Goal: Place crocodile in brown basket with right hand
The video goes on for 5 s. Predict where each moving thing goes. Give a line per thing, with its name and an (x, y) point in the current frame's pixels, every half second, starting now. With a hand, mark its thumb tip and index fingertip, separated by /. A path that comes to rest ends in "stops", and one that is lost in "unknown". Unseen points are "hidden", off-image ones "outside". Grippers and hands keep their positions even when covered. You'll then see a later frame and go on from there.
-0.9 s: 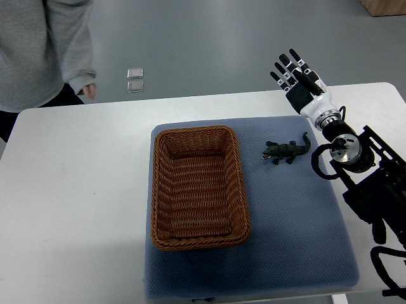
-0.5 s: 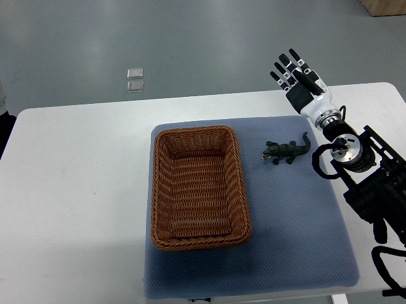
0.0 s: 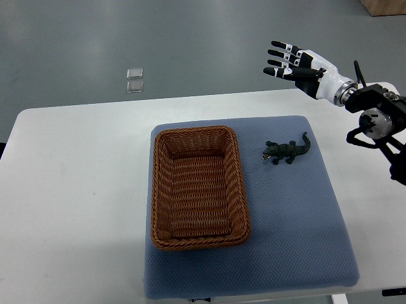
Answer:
dark green toy crocodile: (287, 150) (287, 150) (287, 150) (287, 150) (287, 150) (288, 147) (290, 138) (274, 121) (247, 99) (209, 105) (189, 144)
right black and white robot hand: (284, 76)/(272, 43) (293, 117)/(270, 87) (291, 141)/(266, 113) (290, 159)/(269, 130) (289, 164)/(271, 139) (289, 162)/(273, 140) (290, 154)/(277, 132) (275, 138)/(262, 115) (249, 117)/(234, 92) (215, 124)/(197, 96) (197, 159)/(177, 135)

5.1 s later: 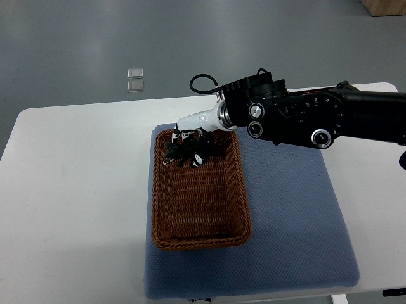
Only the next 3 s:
dark green toy crocodile: (186, 151) (189, 166) (192, 180) stops
right black and white robot hand: (193, 165)/(173, 143) (195, 181)/(176, 158) (204, 186)/(180, 168) (209, 126)/(190, 98) (246, 65)/(236, 35) (304, 56)/(292, 31) (314, 62)/(303, 42)

